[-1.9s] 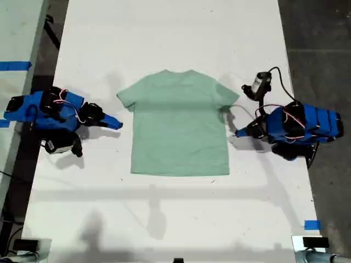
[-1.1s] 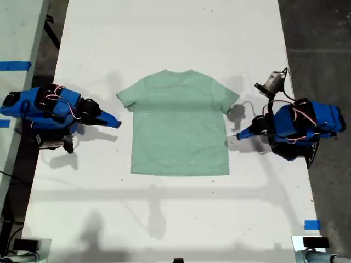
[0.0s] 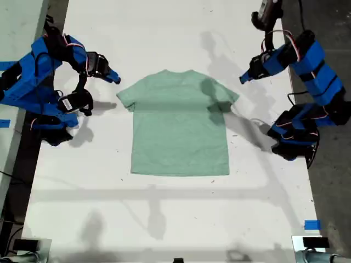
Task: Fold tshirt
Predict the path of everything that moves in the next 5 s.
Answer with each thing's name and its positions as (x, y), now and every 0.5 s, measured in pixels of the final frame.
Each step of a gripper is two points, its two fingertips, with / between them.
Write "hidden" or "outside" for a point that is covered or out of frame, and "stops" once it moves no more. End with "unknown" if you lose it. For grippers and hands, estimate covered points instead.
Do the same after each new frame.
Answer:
robot's left gripper: (113, 80)/(116, 80) (113, 81)/(117, 81) (115, 82)/(120, 82) (117, 83)/(122, 84) (117, 83)/(121, 83) (116, 84)/(121, 84) (118, 85)/(124, 85) (118, 86)/(128, 87) (123, 88)/(135, 89) (122, 95)/(133, 97) (123, 85)/(124, 85)
robot's right gripper: (249, 77)/(245, 78) (244, 84)/(236, 87) (242, 96)/(233, 99) (239, 91)/(238, 91) (222, 80)/(222, 80) (191, 103)/(189, 104) (200, 93)/(191, 99) (229, 99)/(222, 103) (235, 107)/(229, 111) (235, 108)/(230, 112) (237, 110)/(231, 114)

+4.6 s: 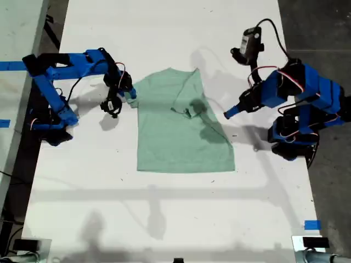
robot's left gripper: (124, 94)/(129, 95) (123, 81)/(123, 81) (161, 86)/(161, 86) (176, 89)/(184, 91) (156, 101)/(171, 106) (138, 129)/(152, 133) (138, 129)/(152, 133) (138, 129)/(152, 133) (136, 130)/(150, 133) (136, 131)/(150, 134) (133, 131)/(147, 135)
robot's right gripper: (236, 109)/(230, 113) (237, 110)/(231, 114) (237, 111)/(231, 115) (237, 112)/(231, 116) (236, 120)/(228, 126) (232, 134)/(224, 141) (229, 139)/(220, 146) (227, 141)/(221, 145) (236, 138)/(235, 138) (208, 146)/(208, 146) (202, 143)/(191, 151)

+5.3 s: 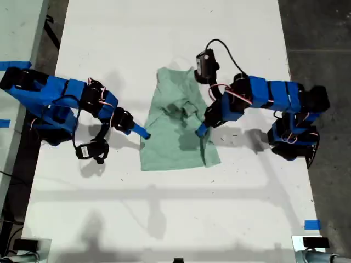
green t-shirt: (178, 125) (178, 125) (178, 125) (175, 125) (170, 127) stops
robot's left gripper: (130, 133)/(144, 137) (133, 138)/(148, 143) (139, 141)/(151, 144) (137, 141)/(137, 141) (132, 144)/(132, 144) (133, 137)/(133, 137) (163, 146)/(164, 146) (144, 136)/(160, 139) (142, 133)/(158, 135) (126, 141)/(128, 141) (137, 156)/(146, 156)
robot's right gripper: (213, 126)/(202, 132) (227, 121)/(218, 126) (230, 125)/(223, 129) (235, 130)/(229, 133) (236, 130)/(230, 133) (234, 132)/(229, 135) (233, 133)/(228, 136) (234, 135)/(228, 138) (234, 136)/(228, 139) (225, 140)/(218, 145) (210, 149)/(198, 158)

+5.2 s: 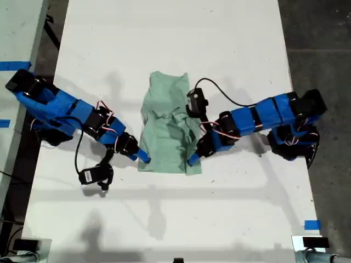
green t-shirt: (171, 127) (171, 127) (171, 127) (170, 127) (170, 129) (172, 141) (173, 146) (174, 131) (174, 127) stops
robot's left gripper: (137, 161)/(145, 163) (137, 166)/(146, 169) (139, 168)/(146, 170) (133, 164)/(142, 167) (142, 168)/(142, 168) (150, 186)/(150, 187) (154, 184)/(155, 184) (167, 118)/(168, 118) (155, 85)/(175, 85) (137, 82)/(155, 79) (129, 123)/(131, 123)
robot's right gripper: (207, 152)/(194, 161) (204, 155)/(191, 163) (201, 159)/(189, 167) (198, 159)/(186, 168) (195, 162)/(194, 162) (198, 179)/(197, 180) (190, 171)/(189, 171) (182, 121)/(182, 122) (205, 86)/(192, 89) (250, 88)/(240, 88) (247, 124)/(245, 124)

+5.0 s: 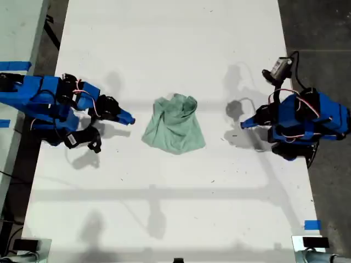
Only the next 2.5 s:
robot's left gripper: (129, 123)/(131, 123) (121, 137)/(121, 137) (118, 134)/(121, 131) (117, 132)/(118, 132) (117, 131)/(117, 131) (118, 132)/(120, 130)
robot's right gripper: (247, 124)/(245, 124) (239, 130)/(239, 130) (189, 135)/(189, 135) (176, 132)/(176, 132) (189, 78)/(189, 78) (220, 81)/(220, 81)

